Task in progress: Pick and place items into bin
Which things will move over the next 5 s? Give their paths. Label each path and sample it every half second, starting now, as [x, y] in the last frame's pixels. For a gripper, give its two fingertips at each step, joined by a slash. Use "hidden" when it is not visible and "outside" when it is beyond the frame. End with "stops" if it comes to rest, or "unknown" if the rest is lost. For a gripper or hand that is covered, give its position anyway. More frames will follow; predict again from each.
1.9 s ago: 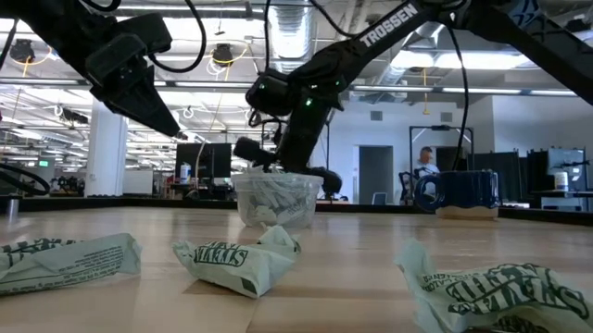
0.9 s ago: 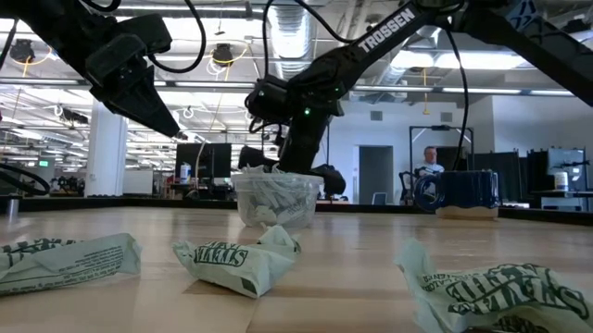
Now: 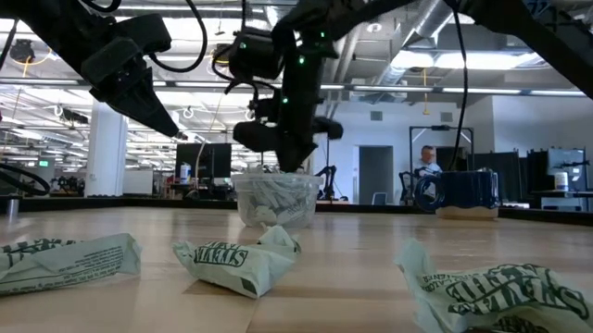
green stevia packet: hidden [290, 151] [291, 158] [292, 166] [293, 172] stops
robot's right gripper: [284, 180]/[284, 180] [307, 148]/[307, 148] [311, 144]/[311, 144] [304, 149]/[307, 146] [316, 92]/[323, 90] [379, 72]/[387, 75] [306, 129]/[316, 134] [292, 173]/[303, 176] [284, 197]/[310, 203] [288, 209]/[314, 214] [288, 210]/[313, 216]

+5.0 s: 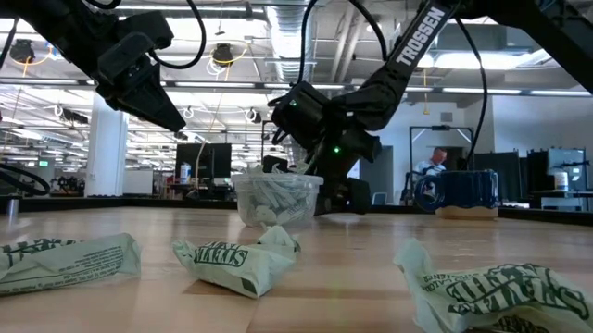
green stevia packet: hidden hidden hidden [276, 138] [270, 111] [282, 126] [296, 155] [307, 170] stops
robot's left gripper: [180, 128]/[184, 126] [180, 128]/[184, 126] [180, 128]/[184, 126] [180, 128]/[184, 126] [180, 128]/[184, 126] [181, 127]/[184, 126] [181, 127]/[185, 125] [181, 127]/[185, 125] [183, 126]/[185, 125] [189, 67]/[173, 47] [167, 72]/[139, 41]
robot's right gripper: [288, 210]/[313, 216] [297, 213]/[305, 215] [294, 208]/[295, 208] [288, 140]/[288, 140] [281, 108]/[281, 108] [292, 124]/[292, 124] [300, 144]/[301, 145] [294, 145]/[299, 149] [339, 146]/[344, 146] [429, 122]/[432, 121] [414, 123]/[416, 123]

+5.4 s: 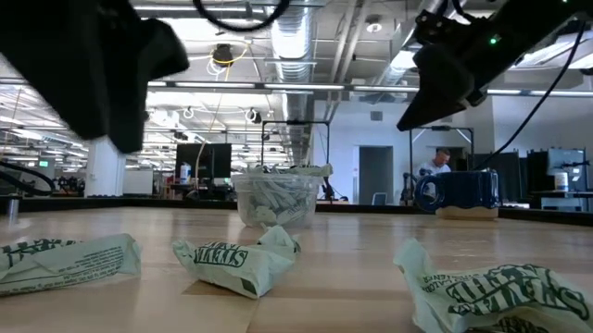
green stevia packet: [63, 263] [63, 263] [64, 263] [71, 263] [75, 254] [177, 113] [261, 80] [269, 128] [269, 154] [269, 169] [269, 169]
robot's left gripper: [129, 147]/[96, 136] [90, 173]/[53, 159] [76, 193]/[32, 184] [30, 274]/outside [23, 280]/[10, 284] [185, 61]/[185, 61] [258, 105]/[258, 105] [260, 145]/[260, 145] [257, 169]/[257, 169] [259, 168]/[260, 167] [249, 116]/[249, 108]
robot's right gripper: [399, 128]/[404, 128] [395, 124]/[400, 123] [392, 122]/[397, 122] [390, 118]/[395, 119] [391, 117]/[396, 118] [391, 117]/[396, 117] [391, 114]/[396, 115] [396, 114]/[401, 115] [396, 114]/[400, 115] [399, 116]/[402, 118] [378, 143]/[375, 145]

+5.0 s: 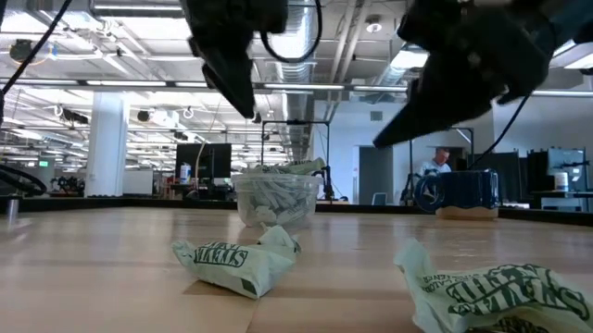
green stevia packet: [278, 242] [278, 242] [278, 242] [278, 242] [280, 241] [292, 237] [304, 232] [284, 125] [281, 142] [276, 150] [278, 166]
robot's left gripper: [249, 116]/[249, 108] [297, 65]/[276, 51] [292, 172]/[261, 178] [290, 207]/[252, 220] [295, 225]/[257, 240] [292, 235]/[262, 249] [280, 236]/[279, 236] [282, 107]/[282, 107] [272, 144]/[272, 144] [266, 153]/[265, 153] [252, 140]/[249, 136]
robot's right gripper: [378, 143]/[375, 145] [383, 129]/[382, 130] [390, 141]/[389, 142] [398, 151]/[399, 150] [403, 150]/[404, 149] [403, 150]/[404, 149] [403, 150]/[404, 149] [403, 149]/[403, 148] [411, 148]/[410, 147] stops

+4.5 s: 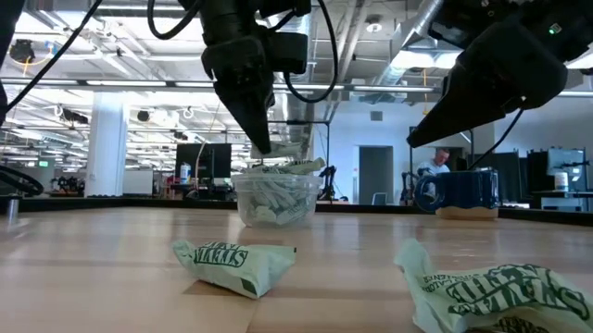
green stevia packet: [276, 150] [278, 166] stops
green stevia packet: [236, 265] [236, 265] [236, 265] [236, 265] [236, 265] [236, 265] [225, 245] [214, 224] [263, 110] [269, 128] [264, 155]
robot's left gripper: [266, 153]/[265, 153] [252, 140]/[249, 136] [225, 54]/[206, 40] [252, 184]/[206, 189] [262, 223]/[195, 243] [258, 245]/[191, 274] [244, 257]/[198, 275] [217, 267]/[215, 268] [271, 85]/[271, 85] [271, 139]/[271, 139] [263, 159]/[263, 159]

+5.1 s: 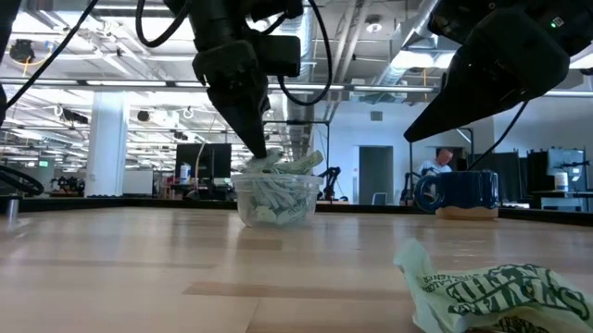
crumpled green stevia packet: [496, 295] [496, 295] [496, 295] [496, 295] [496, 295] [498, 295] [498, 295] [495, 287] [499, 271] [409, 212] [319, 154]
robot's left gripper: [263, 159]/[263, 158] [250, 135]/[248, 129] [245, 87]/[241, 83] [239, 103]/[235, 102] [231, 93]/[227, 90] [232, 93]/[228, 89] [232, 94]/[227, 90] [232, 94]/[228, 90] [228, 96]/[224, 93] [219, 106]/[216, 106] [210, 129]/[207, 132]
robot's right gripper: [407, 139]/[407, 139] [412, 137]/[411, 138] [483, 54]/[464, 69] outside/[525, 111] outside/[471, 209] outside/[435, 181] outside/[433, 288] outside/[478, 329] [515, 288]/[512, 287] [386, 137]/[384, 137] [298, 134]/[298, 133]

